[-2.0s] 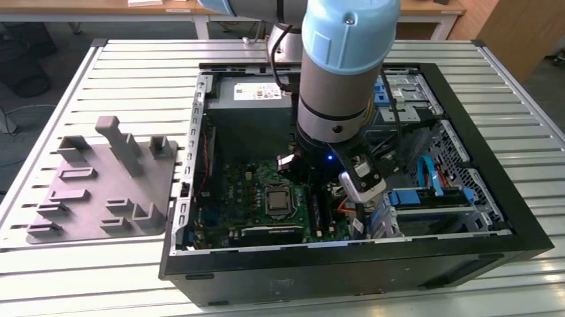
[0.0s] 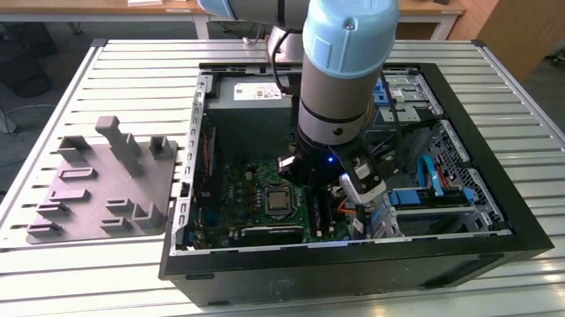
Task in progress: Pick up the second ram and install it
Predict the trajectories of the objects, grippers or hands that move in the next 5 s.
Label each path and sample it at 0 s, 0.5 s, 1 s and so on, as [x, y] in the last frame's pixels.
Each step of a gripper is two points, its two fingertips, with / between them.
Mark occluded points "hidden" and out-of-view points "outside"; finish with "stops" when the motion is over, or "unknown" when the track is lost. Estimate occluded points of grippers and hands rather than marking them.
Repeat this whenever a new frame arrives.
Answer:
gripper: [320, 194]/[317, 194] [319, 196]/[317, 196] [319, 196]/[317, 196] [322, 196]/[315, 196] [323, 190]/[316, 191] [321, 182]/[319, 182] [320, 179]/[320, 179] stops

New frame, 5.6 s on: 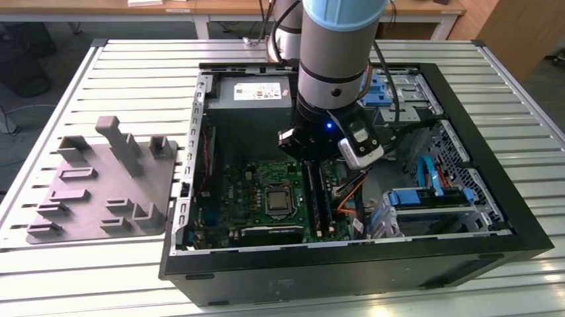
gripper: [317, 172]/[317, 172] [315, 171]/[315, 171] [314, 173]/[314, 173] [314, 173]/[314, 173] [315, 173]/[315, 173] [316, 182]/[316, 182] [318, 192]/[318, 192] [320, 203]/[320, 203] [322, 213]/[322, 213] [322, 217]/[322, 217] [322, 219]/[322, 219]

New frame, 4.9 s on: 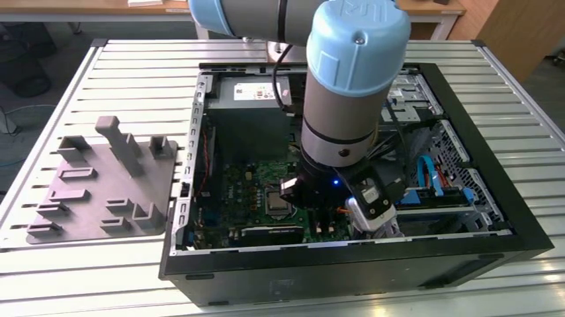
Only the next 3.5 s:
gripper: [322, 218]/[322, 218] [322, 219]/[322, 219] [323, 217]/[323, 217] [322, 210]/[322, 210] [319, 198]/[319, 198] [318, 190]/[318, 190] [319, 183]/[319, 183] [320, 176]/[320, 176]

